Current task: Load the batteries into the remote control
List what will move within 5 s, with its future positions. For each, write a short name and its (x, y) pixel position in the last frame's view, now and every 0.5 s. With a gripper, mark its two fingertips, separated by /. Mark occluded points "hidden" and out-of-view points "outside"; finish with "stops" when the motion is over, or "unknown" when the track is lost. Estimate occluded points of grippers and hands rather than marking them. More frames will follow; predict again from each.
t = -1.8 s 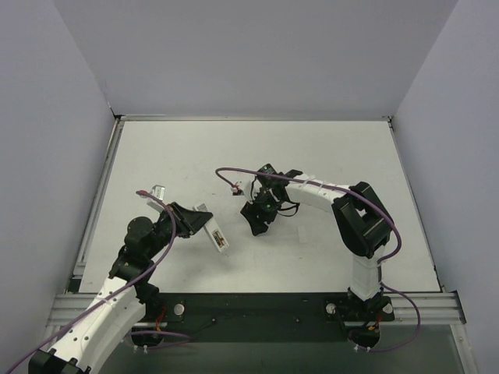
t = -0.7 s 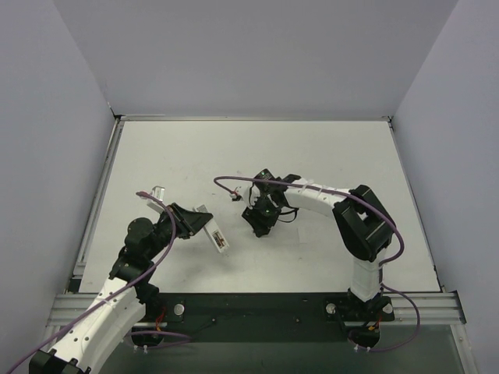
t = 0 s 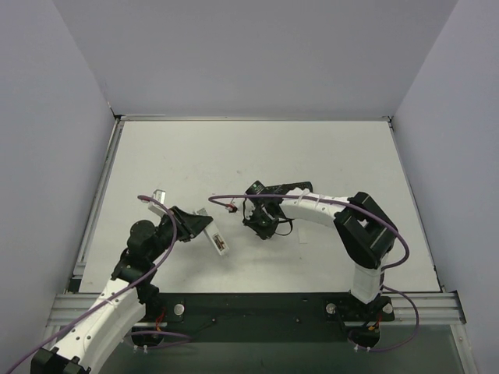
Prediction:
robot's right gripper: (262, 237)/(262, 237) (245, 232)/(245, 231) (234, 244)/(234, 244) (230, 239)/(231, 239) (228, 238)/(228, 238) (229, 237)/(229, 237) (228, 234)/(228, 233) (229, 236)/(230, 235) (228, 236)/(230, 235) (224, 233)/(228, 230) (239, 236)/(243, 225)

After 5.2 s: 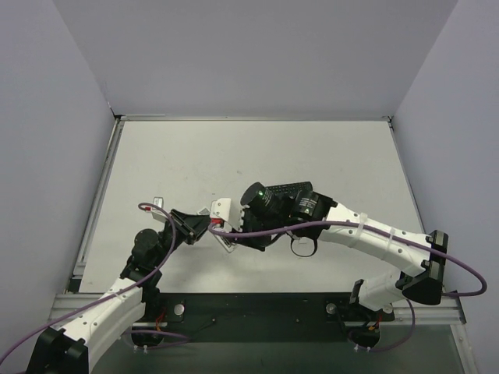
robot's right gripper: (244, 243)/(245, 233) (236, 244)/(235, 239) (234, 245)/(234, 243) (233, 246)/(233, 246) (233, 246)/(233, 245) (234, 246)/(234, 242) (234, 247)/(233, 240) (233, 248)/(232, 242) stops

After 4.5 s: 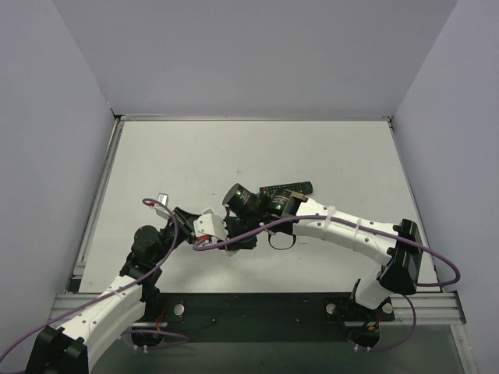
robot's right gripper: (230, 249)/(230, 245) (231, 247)/(231, 246) (226, 244)/(226, 244) (239, 226)/(243, 218) (297, 237)/(311, 235) (297, 243)/(308, 243) (298, 244)/(307, 244) (297, 243)/(304, 243) (299, 242)/(304, 243) (280, 238)/(284, 237) (245, 242)/(249, 239)

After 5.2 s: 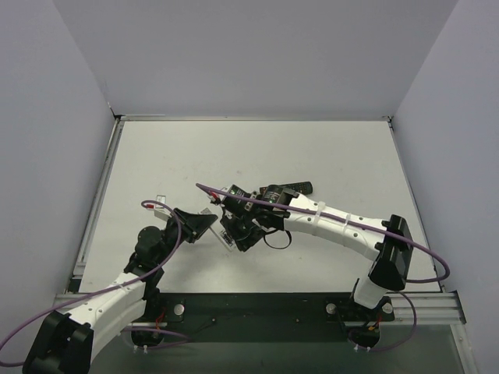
robot's right gripper: (241, 248)/(245, 245) (236, 250)/(239, 247) (235, 248)/(239, 245) (234, 248)/(238, 245) (234, 248)/(238, 244) (234, 247)/(238, 243) (232, 247)/(239, 241) (238, 241)/(246, 228) (242, 252)/(239, 237) (234, 252)/(229, 238) (233, 255)/(228, 242)

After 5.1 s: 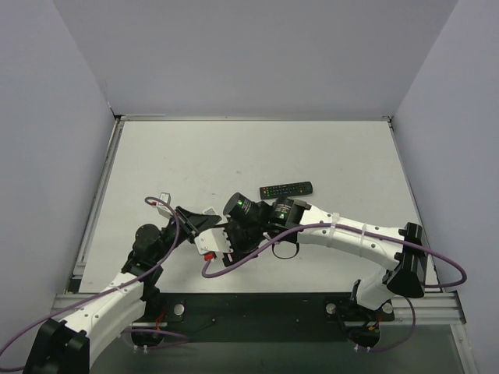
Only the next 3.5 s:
white remote control: (222, 230) (222, 231) (223, 228) (223, 225) (225, 221) (217, 213) (210, 213) (212, 215)
white battery cover: hidden hidden hidden hidden (232, 234) (218, 227) (206, 225) (204, 224)
robot's left gripper: (220, 219)/(220, 216) (220, 220)/(220, 217) (220, 221)/(220, 218) (220, 219)/(221, 216) (224, 208)/(226, 206) (215, 203)/(221, 202) (204, 205)/(212, 207) (211, 202)/(234, 212)
robot's right gripper: (233, 255)/(228, 243) (232, 253)/(228, 243) (231, 253)/(227, 244) (230, 250)/(226, 241) (242, 238)/(243, 216) (301, 198)/(329, 193) (321, 206)/(351, 208) (337, 205)/(367, 209)

